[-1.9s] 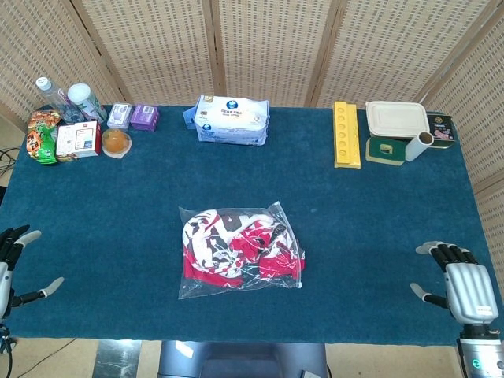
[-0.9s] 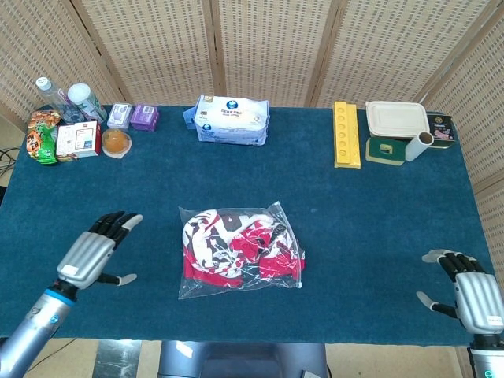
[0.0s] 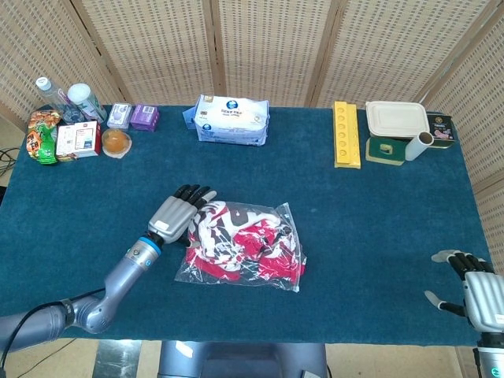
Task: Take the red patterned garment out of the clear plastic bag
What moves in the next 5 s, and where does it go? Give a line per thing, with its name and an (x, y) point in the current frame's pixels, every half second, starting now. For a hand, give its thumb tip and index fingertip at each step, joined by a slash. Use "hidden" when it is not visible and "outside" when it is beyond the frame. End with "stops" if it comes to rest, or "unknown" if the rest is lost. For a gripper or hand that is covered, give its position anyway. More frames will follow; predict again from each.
clear plastic bag: (242, 245) (245, 232) (247, 230) (247, 230) (246, 230) (242, 231) (245, 226) (243, 215) (238, 218) (258, 227) (268, 232)
red patterned garment: (244, 243) (246, 233) (247, 231) (247, 231) (247, 231) (244, 233) (248, 228) (248, 216) (242, 219) (262, 228) (272, 233)
left robot hand: (196, 245)/(216, 192) (206, 218)/(225, 164) (214, 237)/(242, 186) (238, 255)/(275, 212) (258, 252)/(294, 216) (257, 249)/(281, 220) (263, 234)/(276, 207) (247, 218)/(255, 183) (232, 219)/(239, 181) (255, 228)/(267, 191) (268, 232)/(280, 196)
right robot hand: (425, 291)/(432, 258) (426, 291)/(433, 258) (428, 292)/(436, 259) (437, 295)/(447, 261) (445, 297)/(458, 263) (444, 298)/(457, 264) (440, 299)/(452, 264) (424, 292)/(432, 256) (387, 275)/(387, 239) (345, 263)/(337, 227) (335, 259)/(324, 223)

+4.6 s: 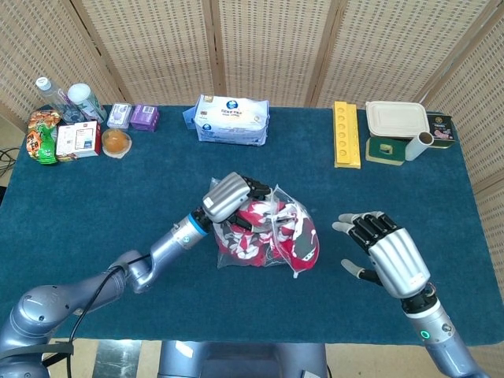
clear plastic bag: (262, 228) (269, 232) (272, 235) (274, 235) (274, 235) (275, 235) (274, 237) (267, 248) (269, 250) (272, 250) (273, 250)
red patterned garment: (266, 230) (273, 234) (276, 235) (277, 236) (278, 236) (279, 236) (278, 238) (272, 249) (275, 250) (279, 249) (281, 249)
left robot hand: (261, 230)/(273, 194) (270, 233)/(282, 197) (274, 234)/(285, 198) (276, 235)/(287, 199) (277, 234)/(288, 199) (278, 234)/(289, 198) (277, 236)/(289, 200) (268, 247)/(283, 211) (237, 239)/(251, 208) (210, 227)/(222, 201) (221, 224)/(232, 203)
right robot hand: (342, 261)/(332, 225) (333, 258)/(322, 223) (324, 258)/(313, 220) (317, 254)/(302, 217) (318, 250)/(303, 219) (318, 248)/(303, 220) (319, 248)/(303, 218) (322, 246)/(311, 226) (332, 246)/(321, 229) (341, 248)/(331, 231) (344, 248)/(333, 230)

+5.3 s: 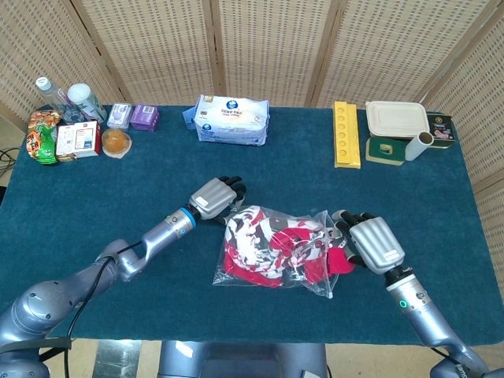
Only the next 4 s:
clear plastic bag: (275, 250) (276, 249) (253, 236) (183, 226) (177, 238) (159, 246) (126, 266) (117, 276) (113, 287)
red patterned garment: (283, 248) (284, 247) (279, 236) (307, 223) (320, 232) (320, 233) (327, 235) stops
left robot hand: (228, 222)/(236, 207) (228, 223)/(235, 209) (191, 216)/(191, 209) (113, 205)/(109, 199) (115, 216)/(117, 177) (91, 233)/(86, 176) (46, 271)/(28, 211) (35, 290)/(9, 232) (33, 316)/(24, 254)
right robot hand: (345, 248)/(335, 231) (346, 249)/(336, 232) (359, 245)/(350, 227) (402, 239)/(395, 220) (402, 244)/(398, 203) (404, 258)/(411, 198) (410, 268)/(422, 207) (413, 272)/(426, 213) (416, 273)/(430, 213)

